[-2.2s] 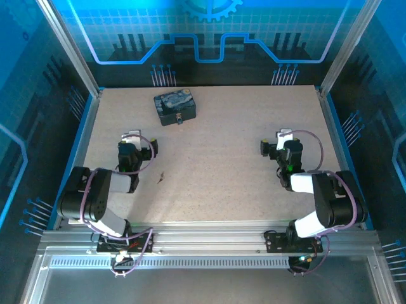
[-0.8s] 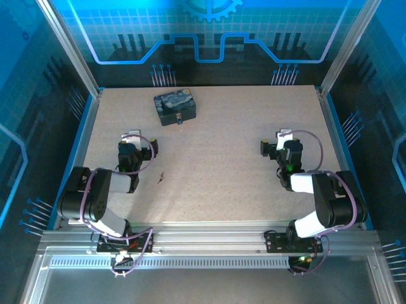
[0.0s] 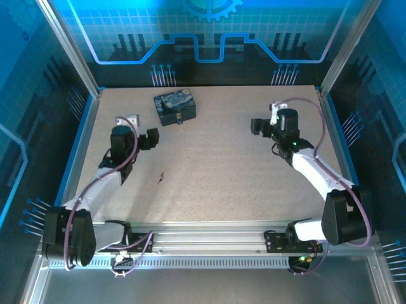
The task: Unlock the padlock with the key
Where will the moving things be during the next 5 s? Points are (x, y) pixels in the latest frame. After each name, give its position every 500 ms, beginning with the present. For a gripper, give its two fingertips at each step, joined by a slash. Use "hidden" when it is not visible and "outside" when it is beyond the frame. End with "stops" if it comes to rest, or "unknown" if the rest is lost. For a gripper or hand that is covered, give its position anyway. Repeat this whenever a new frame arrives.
small metal key: (161, 178) (161, 178) hidden hidden hidden (161, 178) (161, 178) (163, 173) (176, 162) (196, 161) (203, 163)
robot's left gripper: (135, 131)/(154, 130) (144, 170)/(164, 163) (150, 188)/(162, 181) (155, 184)/(162, 180) (159, 173)/(164, 171) (160, 173)/(165, 171) (162, 175)/(163, 175) (165, 174)/(165, 174) (176, 157)/(176, 157) (197, 159)/(197, 159) (203, 163)/(203, 163)
robot's right gripper: (256, 121)/(278, 120) (192, 158)/(210, 148) (186, 175)/(200, 164) (180, 178)/(189, 170) (181, 177)/(189, 170) (181, 176)/(189, 169) (182, 176)/(189, 170) (187, 172)/(194, 167) (211, 148)/(218, 145) (213, 154)/(217, 151) (206, 159)/(210, 156)

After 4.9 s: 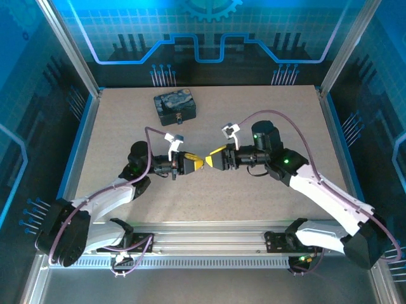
robot's left gripper: (203, 162)/(203, 162) (205, 163)/(205, 163) (206, 164)/(206, 165) (192, 158)/(197, 168) (197, 158)/(200, 166) (201, 161)/(202, 166) stops
robot's right gripper: (207, 159)/(211, 155) (206, 162)/(208, 160) (207, 161)/(207, 161) (211, 151)/(211, 151) (204, 161)/(204, 161) stops

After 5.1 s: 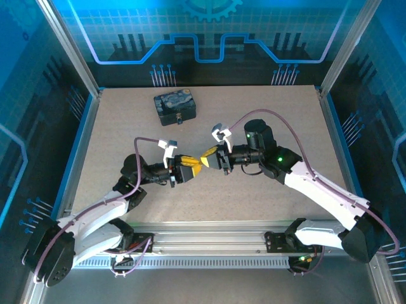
small metal key: (201, 161) (200, 161) (201, 161) (201, 161) (202, 162) (182, 148) (158, 131) hidden hidden hidden hidden
robot's left gripper: (200, 163)/(201, 167) (201, 164)/(201, 166) (201, 164)/(201, 166) (201, 164)/(201, 166) (201, 165)/(201, 165) (191, 160)/(192, 160) (158, 132)/(158, 132) (147, 120)/(147, 120) (149, 114)/(149, 114) (157, 113)/(157, 113) (159, 113)/(159, 113)
robot's right gripper: (202, 159)/(202, 159) (201, 159)/(201, 159) (201, 159)/(201, 159) (202, 159)/(202, 159) (202, 159)/(203, 158) (205, 153)/(213, 146) (190, 119)/(202, 117) (182, 108)/(195, 110) (188, 103)/(201, 106) (184, 104)/(196, 108) (189, 105)/(195, 107)

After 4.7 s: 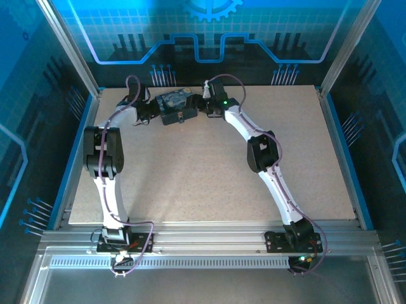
small metal key: hidden hidden hidden hidden hidden (162, 161) (167, 169) (171, 176) (172, 176) (174, 176) (186, 176)
blue painted tin box: (176, 106) (180, 110) (190, 129) (199, 145) (202, 152) (202, 153) (202, 153) (202, 152) (203, 148) (204, 143) (202, 143)
small padlock: (181, 119) (184, 124) (192, 144) (199, 162) (202, 170) (202, 171) hidden hidden hidden hidden hidden
robot's left gripper: (158, 112)/(158, 112) (161, 116)/(161, 116) (169, 133)/(169, 133) (176, 151)/(176, 151) (177, 157)/(177, 157) (164, 162)/(164, 162) (169, 175)/(169, 175) (170, 176)/(170, 176) (170, 177)/(170, 177) (174, 178)/(174, 178) (184, 178)/(184, 178)
robot's right gripper: (186, 104)/(195, 107) (193, 109)/(198, 111) (203, 129)/(209, 130) (212, 150)/(219, 150) (216, 155)/(229, 155) (220, 175)/(235, 172) (204, 179)/(215, 177) (197, 171)/(206, 170) (202, 164)/(208, 164) (202, 161)/(206, 160) (198, 160)/(202, 159)

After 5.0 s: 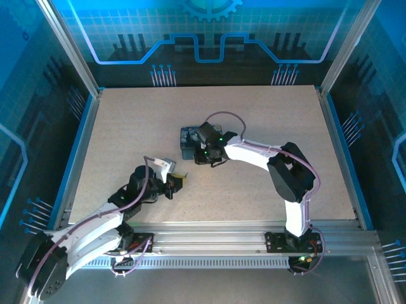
small metal key: (186, 176) (195, 174) (196, 169) (195, 167) (197, 165) (197, 164) stops
robot's left gripper: (184, 179)/(184, 179) (194, 176)/(194, 176) (194, 172)/(194, 172) (194, 170)/(194, 170) (196, 167)/(196, 167) (196, 168)/(196, 168) (196, 166)/(196, 166) stops

